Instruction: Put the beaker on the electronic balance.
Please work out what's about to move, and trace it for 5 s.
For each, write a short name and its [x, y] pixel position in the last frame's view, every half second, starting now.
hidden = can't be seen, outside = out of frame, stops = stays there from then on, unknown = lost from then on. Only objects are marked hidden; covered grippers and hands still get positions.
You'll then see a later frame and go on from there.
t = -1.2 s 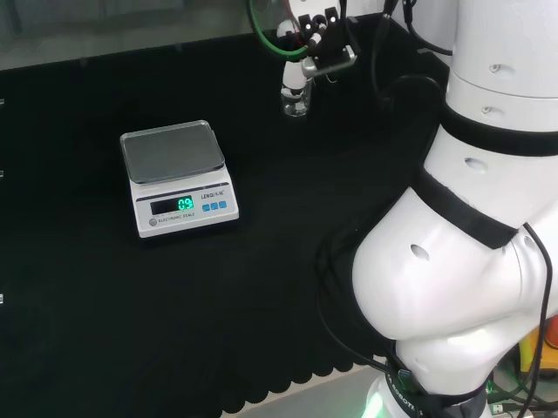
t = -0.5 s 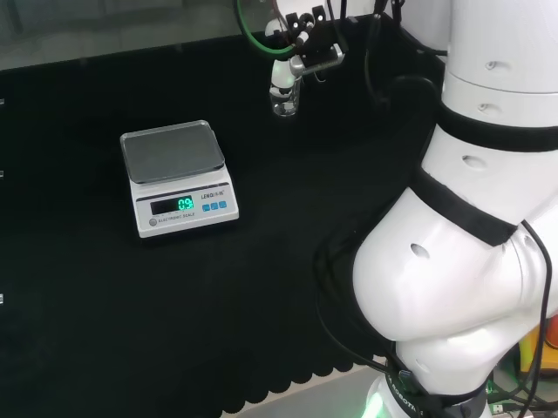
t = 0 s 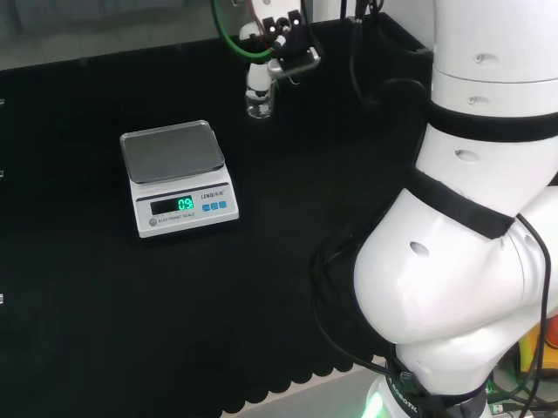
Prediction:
clear glass beaker: [261, 94] [224, 92] [194, 102] [176, 121] [166, 131] [165, 139] stops
robot's hand: [257, 93] [220, 90] [189, 100] [171, 120] [160, 130] [160, 138] [164, 135] [157, 134] [148, 137] [131, 125] [146, 104]

